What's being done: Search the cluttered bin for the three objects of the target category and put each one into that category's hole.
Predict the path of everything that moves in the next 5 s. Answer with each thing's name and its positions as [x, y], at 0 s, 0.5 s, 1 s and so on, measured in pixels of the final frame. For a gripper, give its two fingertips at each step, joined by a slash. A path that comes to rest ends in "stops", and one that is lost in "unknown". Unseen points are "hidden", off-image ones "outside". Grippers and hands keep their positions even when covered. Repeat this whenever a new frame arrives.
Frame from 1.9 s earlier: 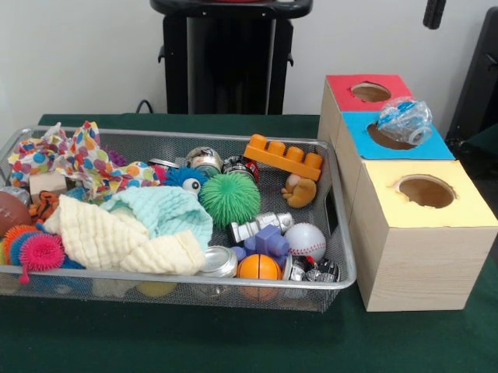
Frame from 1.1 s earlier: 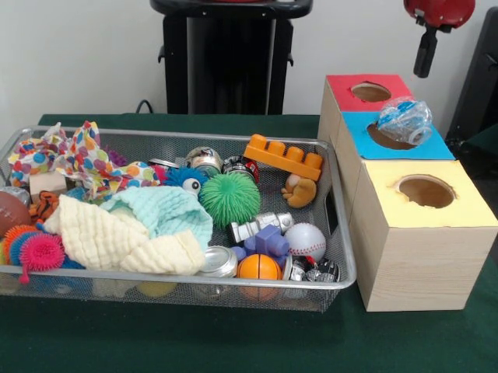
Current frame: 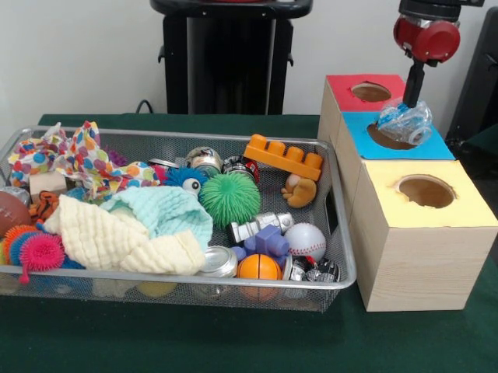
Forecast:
gripper: [404, 100]/[404, 100] [393, 124]/[393, 124] [386, 134]/[386, 134] [389, 142]/[389, 142] [393, 145]/[393, 145] [393, 145]/[393, 145] [394, 146]/[394, 146] [396, 146]/[396, 146] [384, 118]/[384, 118] [369, 56]/[369, 56] [365, 31]/[365, 31]

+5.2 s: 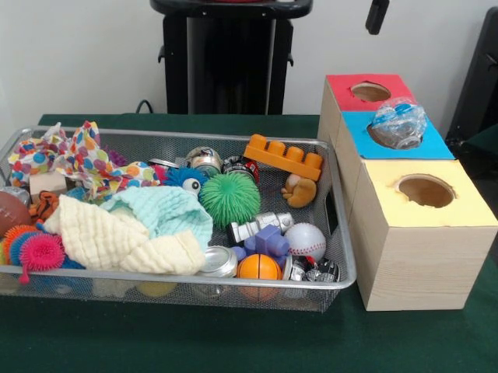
crushed clear plastic bottle: [399, 124] [399, 124] [399, 124] [399, 124] [399, 124] [395, 129] [389, 136] hidden hidden hidden hidden
gripper: [366, 26]/[366, 26] [375, 24]/[375, 24] [396, 43]/[396, 43] [406, 74]/[406, 74] [408, 97]/[408, 97] [409, 113]/[409, 113] [411, 125]/[411, 125] [420, 108]/[420, 108] [405, 40]/[405, 40] outside outside

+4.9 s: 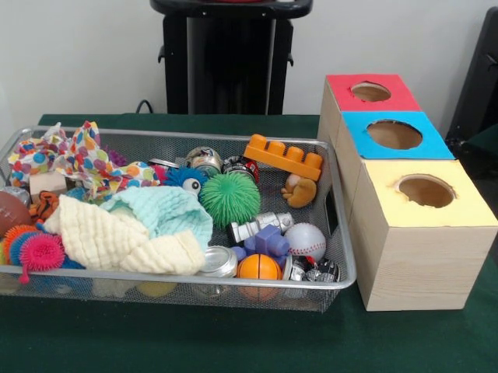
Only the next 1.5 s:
gripper: outside [290, 17]/[290, 17] [247, 69]/[247, 69] [247, 110]/[247, 110]

